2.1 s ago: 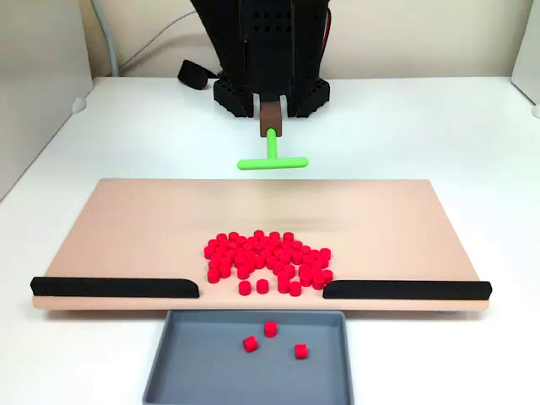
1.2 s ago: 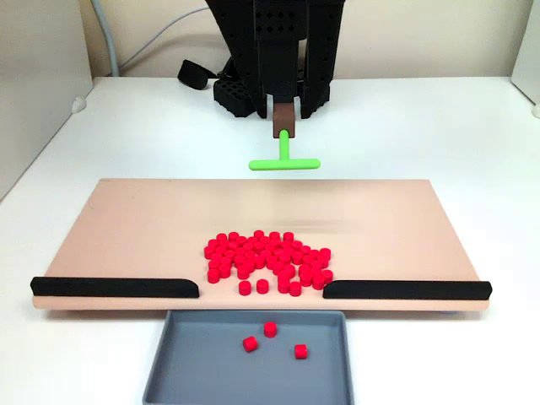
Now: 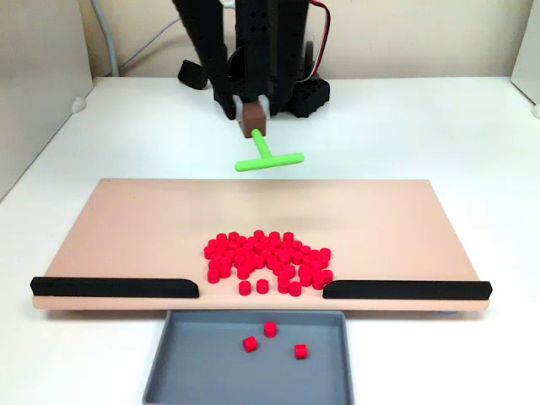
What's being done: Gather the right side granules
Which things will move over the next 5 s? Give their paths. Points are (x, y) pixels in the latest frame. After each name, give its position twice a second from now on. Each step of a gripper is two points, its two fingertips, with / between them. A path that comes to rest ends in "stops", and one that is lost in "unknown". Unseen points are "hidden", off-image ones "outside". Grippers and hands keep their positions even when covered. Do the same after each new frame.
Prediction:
green T-shaped pusher with brown handle: (262, 140) (197, 134) (169, 148) (154, 175) (147, 198) (147, 213) (149, 224) (152, 228) (154, 232) (155, 234) (159, 235)
gripper: (235, 117)/(254, 116) (158, 117)/(175, 113) (140, 133)/(154, 126) (116, 161)/(129, 154) (109, 193)/(120, 185) (107, 210)/(118, 201) (109, 217)/(120, 207) (114, 222)/(125, 213) (117, 229)/(128, 219) (117, 232)/(128, 222) (121, 233)/(132, 223)

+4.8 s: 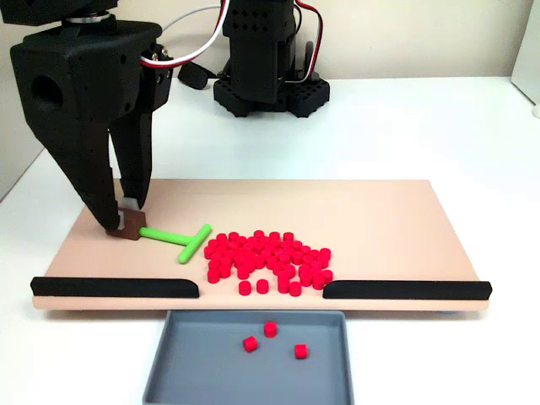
green T-shaped pusher with brown handle: (155, 234) (165, 238) (171, 241) (175, 244) (180, 248) (180, 246) (168, 234) (161, 197) (232, 176) (267, 159) (277, 145)
gripper: (117, 232)/(128, 222) (126, 234)/(137, 224) (135, 236)/(146, 226) (137, 239)/(149, 229) (140, 242)/(151, 233) (146, 244)/(158, 234) (146, 243)/(158, 234) (123, 187)/(141, 182) (221, 150)/(240, 150) (263, 140)/(281, 141) (266, 125)/(284, 126)

